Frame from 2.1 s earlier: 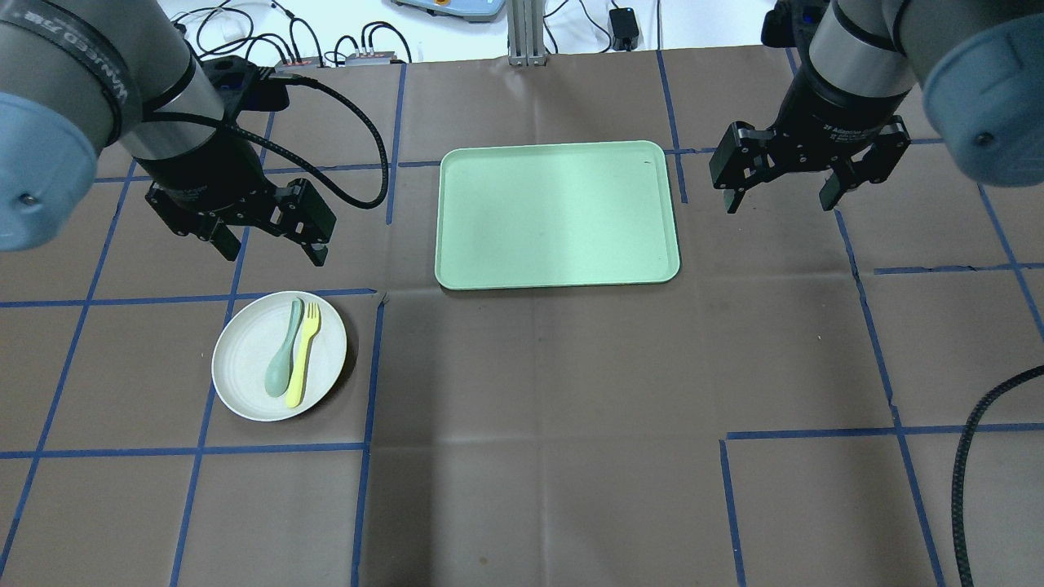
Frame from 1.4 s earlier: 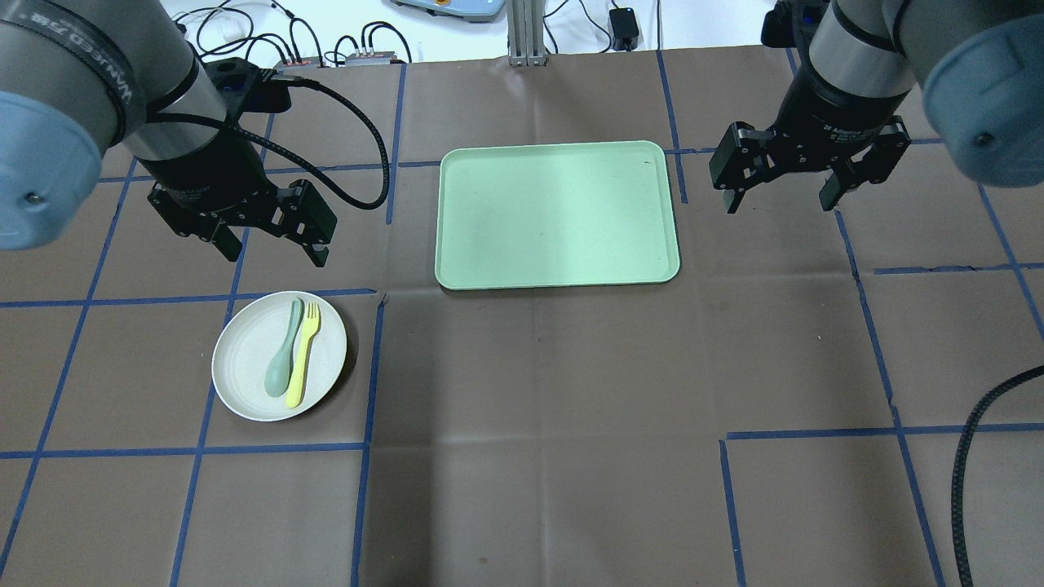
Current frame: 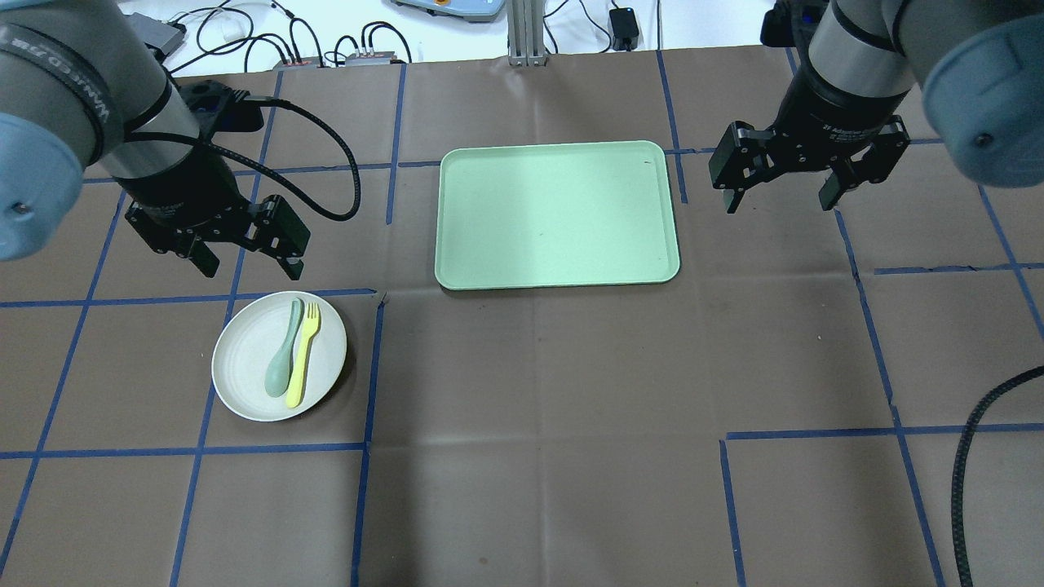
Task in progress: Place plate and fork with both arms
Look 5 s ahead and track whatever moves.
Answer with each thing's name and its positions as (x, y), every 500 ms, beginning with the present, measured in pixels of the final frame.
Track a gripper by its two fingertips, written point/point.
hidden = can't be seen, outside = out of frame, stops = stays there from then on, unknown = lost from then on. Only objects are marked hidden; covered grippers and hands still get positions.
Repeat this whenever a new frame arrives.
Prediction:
white round plate: (279, 355) (279, 355) (279, 355) (279, 355) (279, 355) (279, 355) (278, 355) (278, 355) (287, 341) (313, 314) (375, 273)
yellow plastic fork: (303, 354) (303, 354) (303, 354) (303, 354) (303, 354) (303, 354) (303, 354) (302, 354) (311, 340) (336, 314) (397, 271)
pale green spoon: (284, 349) (284, 349) (284, 349) (284, 349) (284, 349) (284, 349) (283, 349) (282, 349) (292, 335) (317, 309) (378, 269)
robot's left gripper: (218, 272)/(295, 273) (184, 293)/(250, 295) (178, 321)/(233, 324) (182, 342)/(233, 342) (197, 354)/(237, 354) (209, 357)/(232, 357) (212, 358)/(233, 357) (220, 358)/(227, 358) (221, 349)/(223, 349) (248, 319)/(251, 319) (311, 278)/(314, 278)
robot's right gripper: (732, 205)/(820, 203) (731, 204)/(818, 202) (728, 200)/(815, 199) (728, 201)/(815, 199) (726, 205)/(812, 204) (720, 184)/(806, 186) (723, 175)/(809, 178) (726, 181)/(813, 184) stops

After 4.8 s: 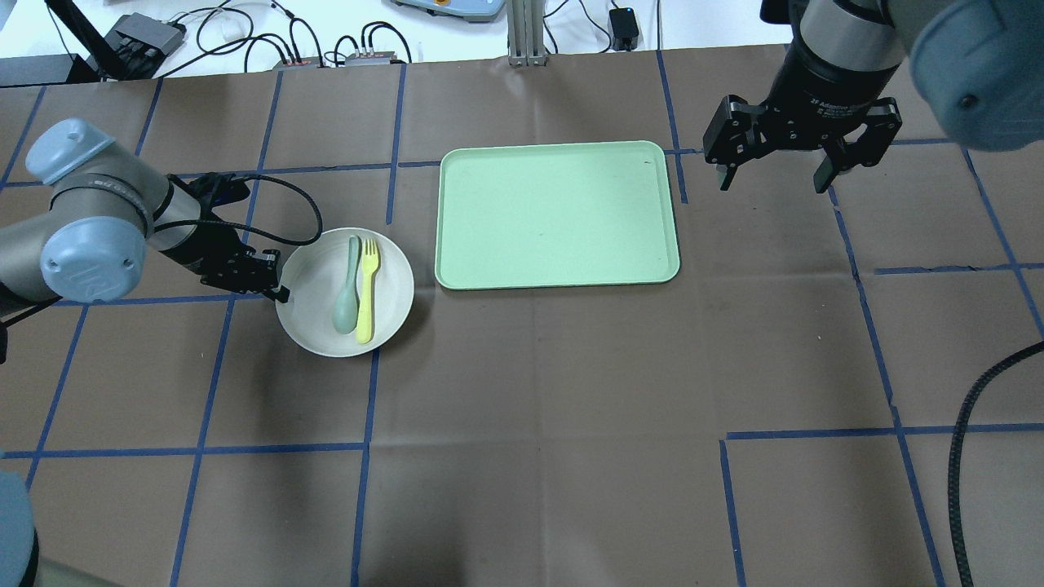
white round plate: (344, 292) (419, 246) (495, 211) (522, 205) (545, 199) stops
yellow plastic fork: (367, 290) (440, 244) (513, 210) (538, 204) (560, 199) stops
pale green spoon: (347, 287) (422, 242) (495, 208) (521, 202) (544, 198) stops
robot's left gripper: (284, 297)/(286, 296) (354, 252)/(356, 251) (435, 217)/(438, 216) (477, 203)/(479, 203) (484, 206)/(486, 205) (486, 207)/(489, 206) (468, 215)/(496, 208) (387, 222)/(449, 214) (254, 288)/(337, 281) (240, 267)/(324, 262) (229, 258)/(312, 256)
robot's right gripper: (727, 183)/(814, 185) (728, 180)/(815, 183) (728, 180)/(815, 183) (729, 180)/(816, 183) (729, 181)/(816, 183) (728, 180)/(815, 183) (728, 178)/(815, 180) (726, 176)/(813, 180) (716, 164)/(800, 168) (691, 134)/(769, 138) (613, 122)/(684, 124)

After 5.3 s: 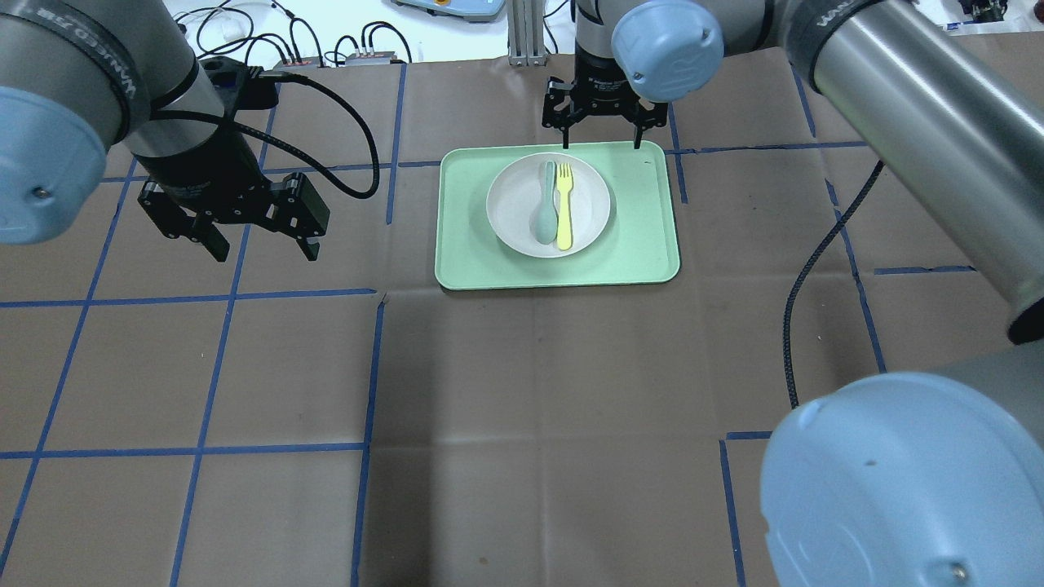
yellow plastic fork: (564, 205) (564, 205) (564, 205) (564, 205) (564, 205) (564, 205) (565, 202) (566, 196) (570, 190) (609, 177) (636, 188)
robot's right gripper: (572, 142)/(637, 143) (555, 168)/(611, 168) (563, 186)/(598, 186) (561, 195)/(589, 196) (559, 204)/(586, 205) (559, 209)/(586, 210) (564, 209)/(578, 209) (566, 206)/(576, 207) (567, 193)/(577, 193) (605, 179)/(615, 179) (637, 190)/(647, 190)

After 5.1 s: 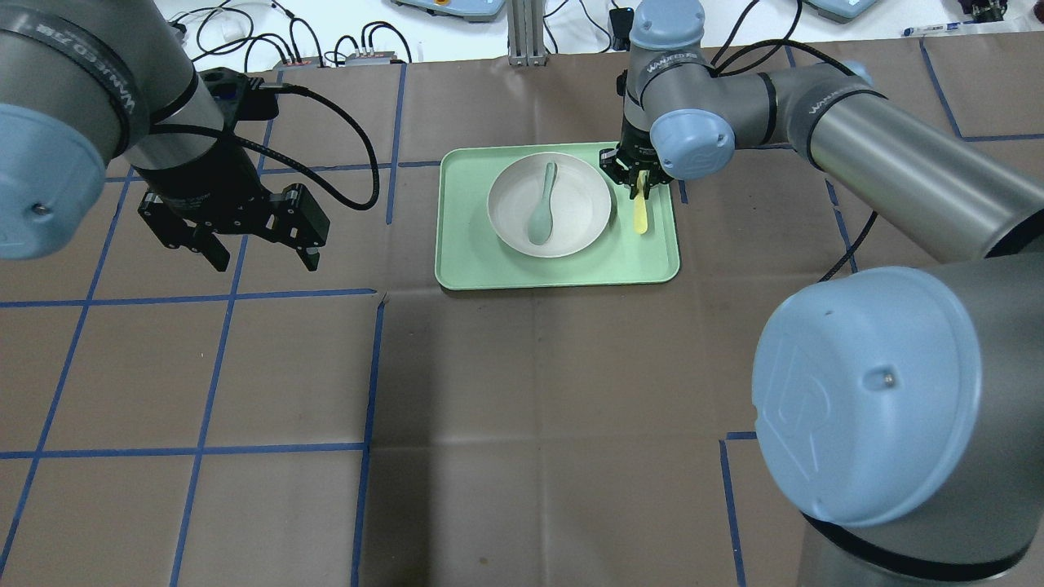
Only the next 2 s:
robot's right gripper: (637, 191)/(647, 192) (638, 193)/(648, 193) (628, 187)/(669, 187) (648, 162)/(713, 160) (707, 179)/(785, 177)

